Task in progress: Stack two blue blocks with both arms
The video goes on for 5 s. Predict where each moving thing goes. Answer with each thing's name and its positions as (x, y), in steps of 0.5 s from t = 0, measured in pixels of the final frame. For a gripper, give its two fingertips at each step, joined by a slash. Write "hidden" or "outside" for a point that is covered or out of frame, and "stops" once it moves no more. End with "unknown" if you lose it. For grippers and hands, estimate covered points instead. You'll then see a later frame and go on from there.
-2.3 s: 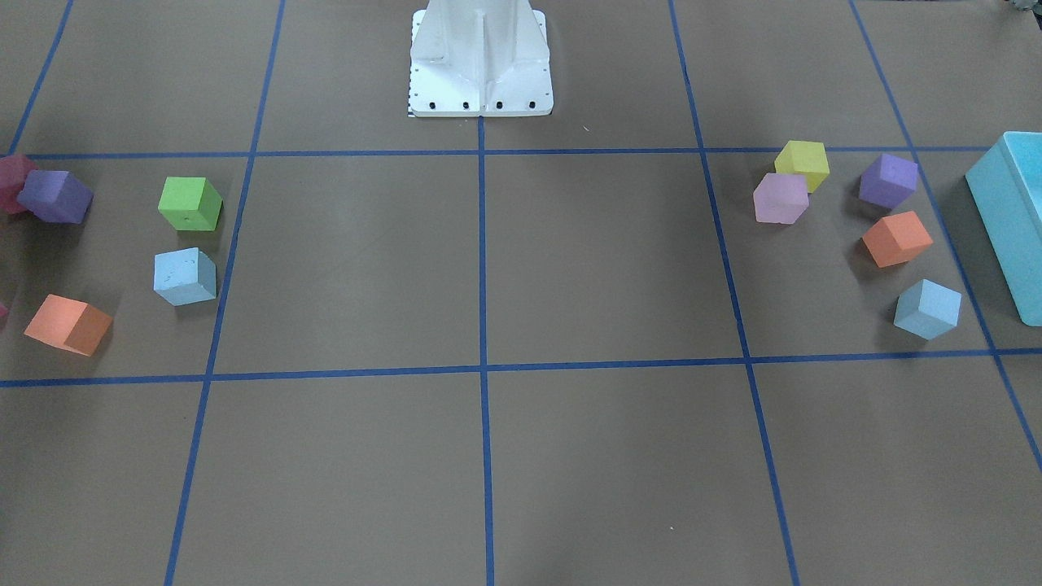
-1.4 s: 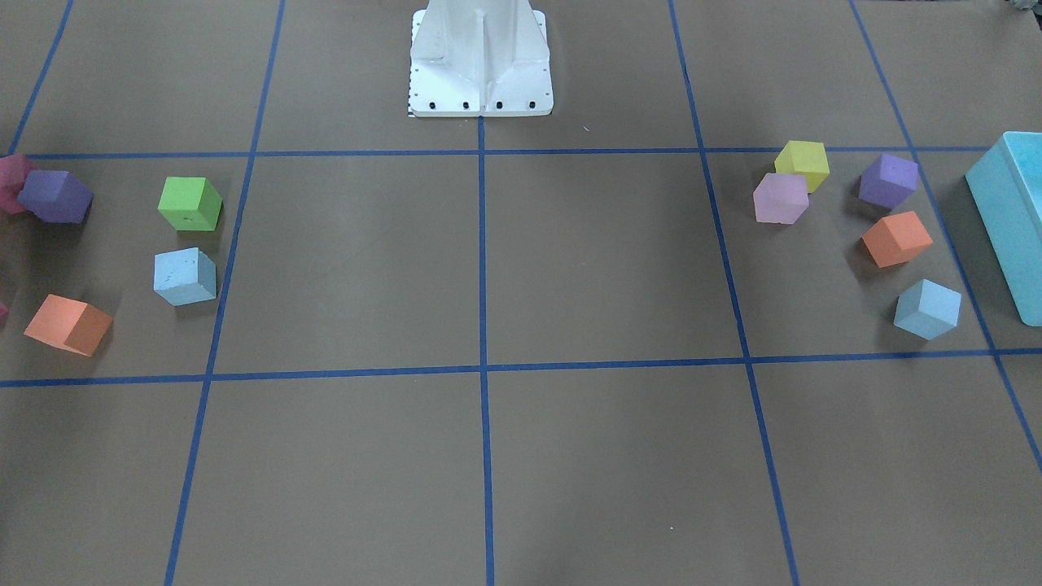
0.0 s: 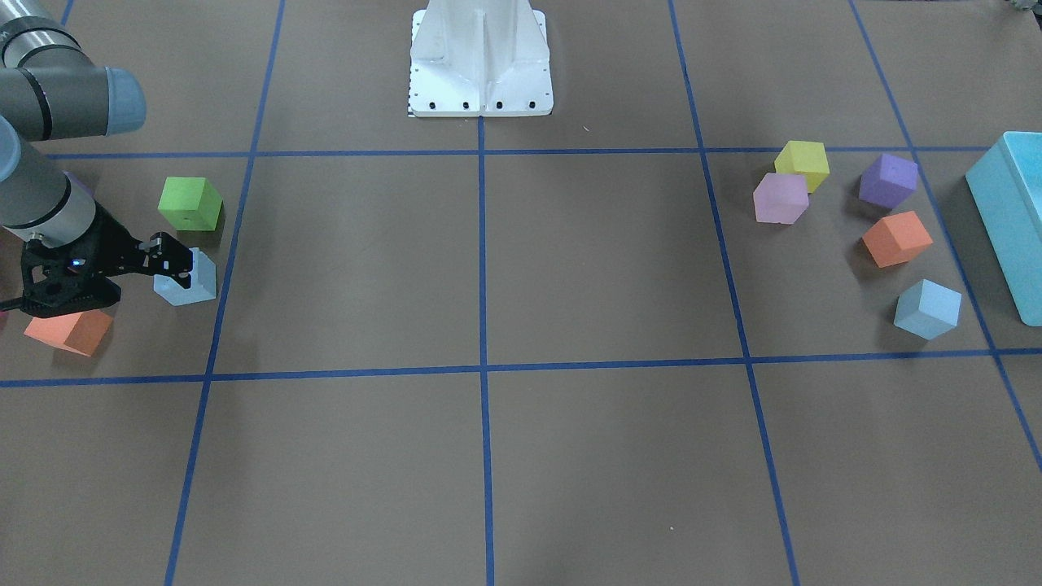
light blue block: (186, 277) (186, 277) (186, 277) (185, 277) (184, 278) (182, 278) (194, 276) (260, 267) (339, 256) (418, 246) (450, 244)
robot's left gripper: outside outside outside outside outside outside outside outside outside outside/(977, 293) (1012, 342)/(947, 313)
robot's right gripper: (187, 285)/(121, 297) (188, 266)/(125, 277) (201, 265)/(139, 275) (206, 268)/(145, 278) (213, 275)/(153, 285) (210, 287)/(162, 296) (217, 284)/(177, 293) (260, 283)/(217, 291) (346, 269)/(305, 272) (438, 253)/(398, 252) (486, 258)/(448, 256)

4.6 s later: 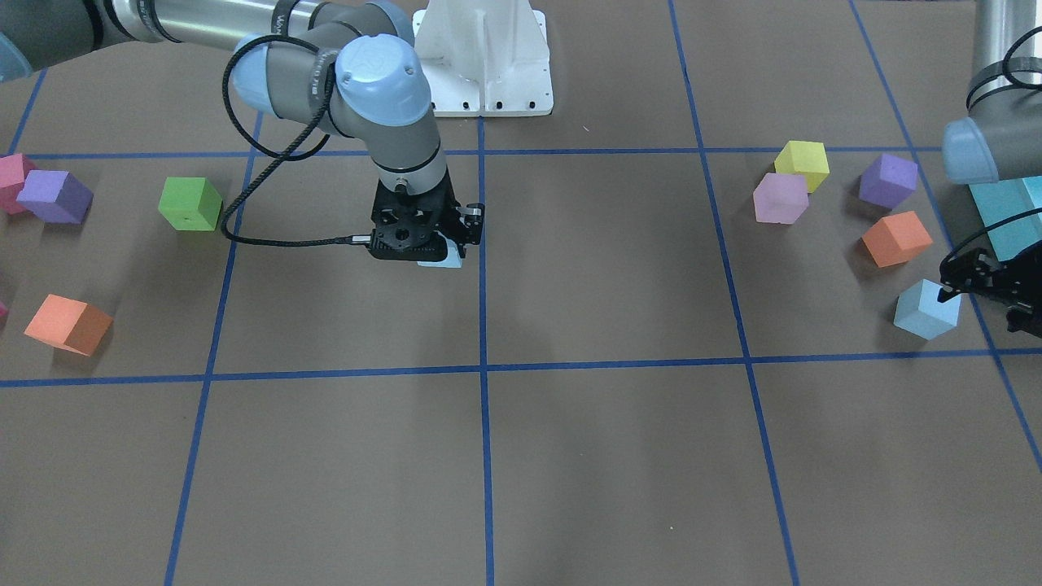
light blue block: (441, 243) (454, 244) (467, 246) (477, 247) (478, 246) (479, 248) (480, 253) stops
robot's left gripper: (1029, 329)/(961, 300) (1009, 345)/(946, 317) (999, 341)/(939, 314) (989, 332)/(932, 306) (973, 325)/(918, 302) (974, 323)/(920, 299) (965, 321)/(913, 298) (963, 322)/(910, 299) (959, 322)/(910, 300) (951, 322)/(913, 305) (943, 325)/(911, 311)
robot's right gripper: (459, 255)/(420, 254) (489, 260)/(451, 257) (495, 264)/(459, 262) (496, 263)/(460, 261) (497, 262)/(462, 260) (497, 261)/(462, 259) (498, 270)/(464, 269) (505, 270)/(462, 268) (511, 265)/(455, 264) (507, 265)/(450, 264) (488, 261)/(429, 260)

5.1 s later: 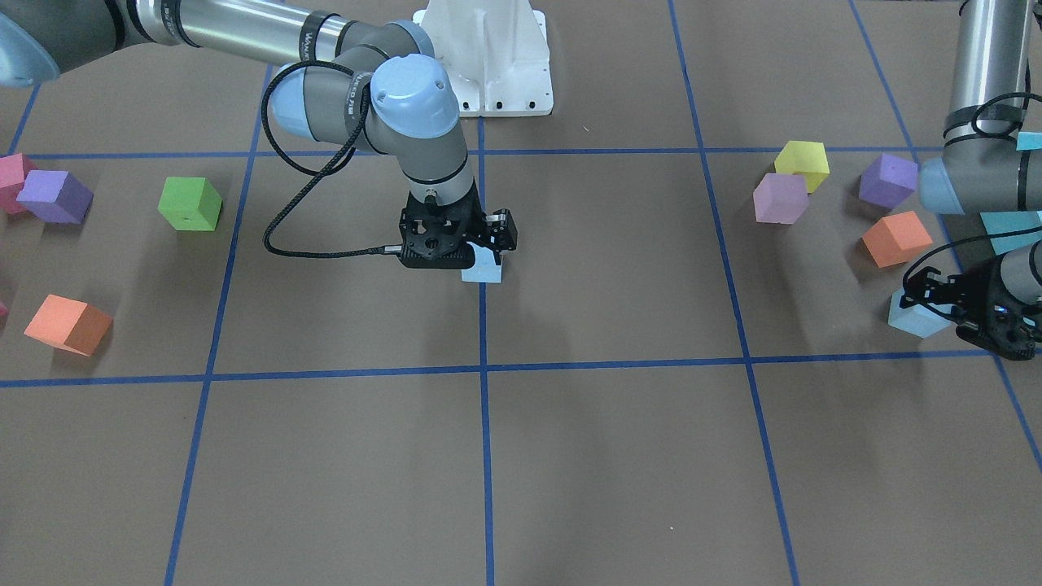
light blue block: (922, 308) (821, 290) (720, 272) (620, 254) (528, 238) (500, 244) (488, 242) (484, 237) stops
robot's left gripper: (940, 327)/(908, 313) (899, 328)/(864, 317) (753, 282)/(716, 278) (621, 250)/(585, 251) (548, 237)/(513, 240) (508, 248)/(470, 251) (511, 248)/(473, 248) (508, 239)/(472, 238) (500, 234)/(463, 233) stops
robot's right gripper: (482, 259)/(423, 259) (403, 263)/(342, 266) (241, 298)/(171, 305) outside outside outside outside outside stops

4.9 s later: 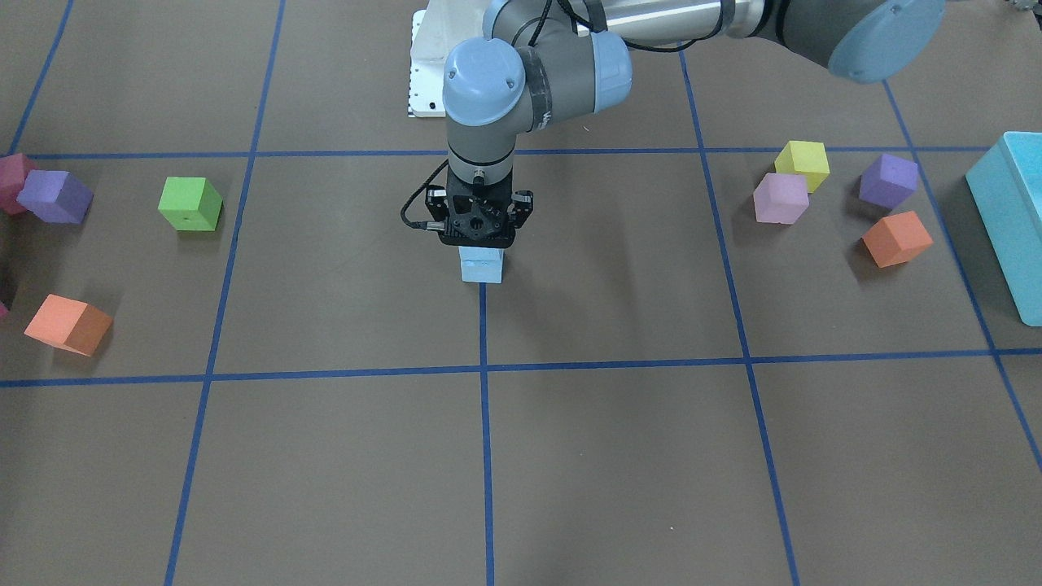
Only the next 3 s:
robot's left gripper: (498, 238)/(462, 235) (507, 237)/(455, 233) (541, 238)/(477, 230) (775, 255)/(701, 239) outside/(998, 216) outside outside

